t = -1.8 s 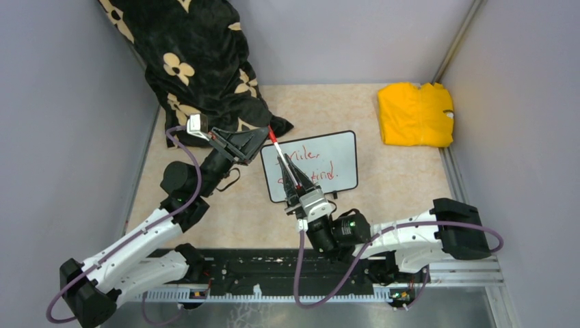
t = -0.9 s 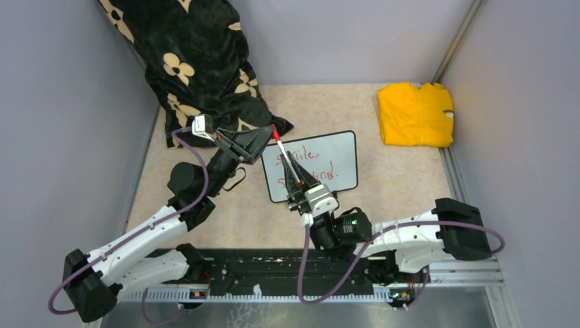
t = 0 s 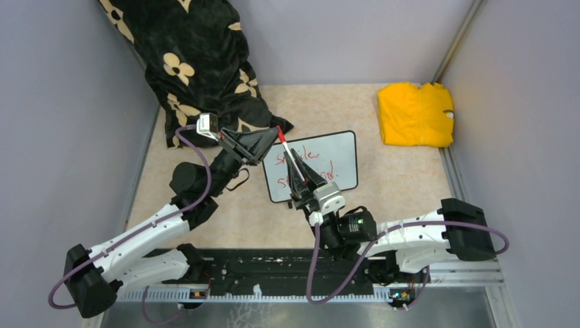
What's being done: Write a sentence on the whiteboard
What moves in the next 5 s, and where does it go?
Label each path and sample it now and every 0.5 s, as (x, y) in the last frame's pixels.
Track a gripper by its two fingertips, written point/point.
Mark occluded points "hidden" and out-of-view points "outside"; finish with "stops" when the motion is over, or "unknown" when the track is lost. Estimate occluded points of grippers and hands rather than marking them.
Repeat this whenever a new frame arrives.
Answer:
white marker with red cap: (292, 156) (295, 153) (300, 149) (305, 146) (310, 146) (304, 152) stops
robot's left gripper: (281, 131)/(280, 131) (287, 133)/(286, 132) (297, 140)/(296, 140) (299, 158)/(294, 159) (276, 136)/(275, 142) (289, 131)/(292, 136) (288, 132)/(289, 133) (289, 134)/(289, 134) (293, 133)/(293, 133) stops
robot's right gripper: (287, 150)/(291, 148) (291, 147)/(295, 146) (296, 143)/(300, 141) (300, 139)/(304, 137) (311, 142)/(315, 140) (300, 150)/(303, 148) (298, 152)/(301, 149) (298, 153)/(301, 151) (301, 151)/(304, 148) stops

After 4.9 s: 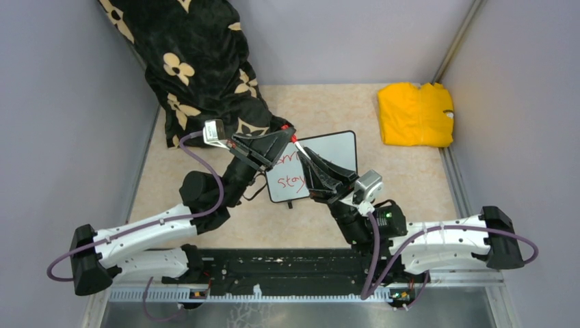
white marker with red cap: (304, 151) (307, 155) (299, 163) (289, 169) (282, 167) (286, 165) (290, 165) (290, 166) (292, 166) (296, 163) (296, 162)
robot's left gripper: (295, 131)/(295, 131) (299, 151)/(301, 155) (283, 147)/(283, 154) (282, 147)/(283, 150) (281, 145)/(281, 146) (281, 144)/(280, 146) (280, 147)/(282, 153) (278, 146)/(280, 151) (270, 143)/(270, 146) (281, 144)/(281, 144) (291, 151)/(291, 154)
robot's right gripper: (302, 148)/(305, 146) (305, 152)/(308, 150) (300, 160)/(303, 157) (290, 167)/(292, 164) (278, 165)/(281, 162) (275, 161)/(278, 158) (289, 161)/(292, 158) (288, 165)/(291, 162) (290, 164)/(292, 161) (292, 161)/(295, 158) (294, 160)/(296, 157)

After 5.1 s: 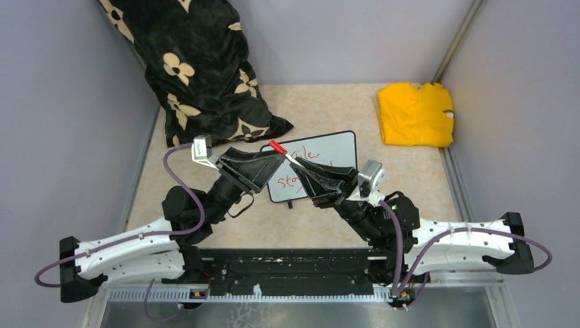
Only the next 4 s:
white marker with red cap: (295, 162) (294, 163) (293, 163) (284, 161) (242, 161) (227, 177) (234, 194) (242, 202) (243, 206)
robot's left gripper: (285, 150)/(284, 154) (287, 150)/(287, 154) (286, 152)/(286, 152) (282, 150)/(282, 150) (237, 153)/(237, 153) (239, 166)/(239, 166) (240, 190)/(240, 190) (242, 194)/(243, 194) (238, 195)/(248, 194)
robot's right gripper: (293, 160)/(296, 158) (291, 161)/(294, 159) (291, 162)/(293, 160) (278, 185)/(301, 155) (301, 189)/(325, 160) (300, 189)/(326, 164) stops

